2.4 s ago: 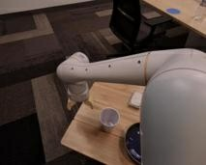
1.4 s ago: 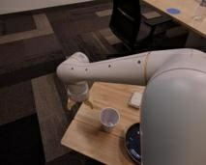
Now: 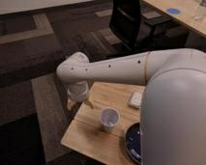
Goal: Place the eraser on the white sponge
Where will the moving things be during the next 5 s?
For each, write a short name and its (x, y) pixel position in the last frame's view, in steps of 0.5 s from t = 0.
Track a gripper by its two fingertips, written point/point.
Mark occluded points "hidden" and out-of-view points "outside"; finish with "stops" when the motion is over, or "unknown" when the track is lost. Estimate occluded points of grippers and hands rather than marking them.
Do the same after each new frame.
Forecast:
robot's right gripper: (72, 108)/(92, 106) (72, 108)/(92, 105) (72, 108)/(92, 105) (72, 108)/(92, 105) (72, 108)/(92, 105) (72, 108)/(92, 106) (72, 108)/(93, 106) (90, 101)/(111, 102) (105, 102)/(127, 105) (109, 102)/(131, 106) (146, 100)/(168, 116)

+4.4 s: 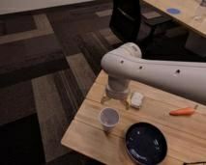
robot's right gripper: (105, 102)/(127, 105) (140, 100)/(162, 114) (147, 100)/(168, 116) (156, 107)/(174, 127) (175, 114)/(191, 137) (180, 119)/(195, 143) (180, 119)/(195, 143) (184, 124)/(201, 147) (195, 134)/outside (197, 143)/outside (198, 148)/outside

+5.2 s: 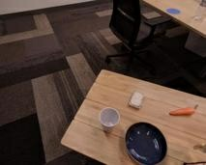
eraser in orange and black packaging: (195, 163) (195, 163) (195, 163) (195, 163) (195, 163) (195, 163) (195, 163) (195, 163) (197, 163) (196, 157) (197, 153)
robot's right gripper: (198, 148)/outside (198, 148)/outside (198, 148)/outside (199, 151)/outside (200, 151)/outside (199, 158)/outside (194, 154)/outside (195, 155)/outside outside (204, 152)/(204, 154) (204, 147)/outside

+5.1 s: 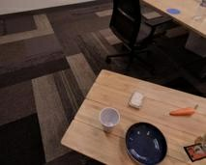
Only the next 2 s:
eraser in orange and black packaging: (197, 152) (168, 125) (141, 114) (142, 110) (141, 103)
robot's right gripper: (204, 145)/(204, 147) (179, 122)/(181, 123) (143, 107)/(145, 108) (144, 105)/(146, 106) (144, 95)/(145, 96)

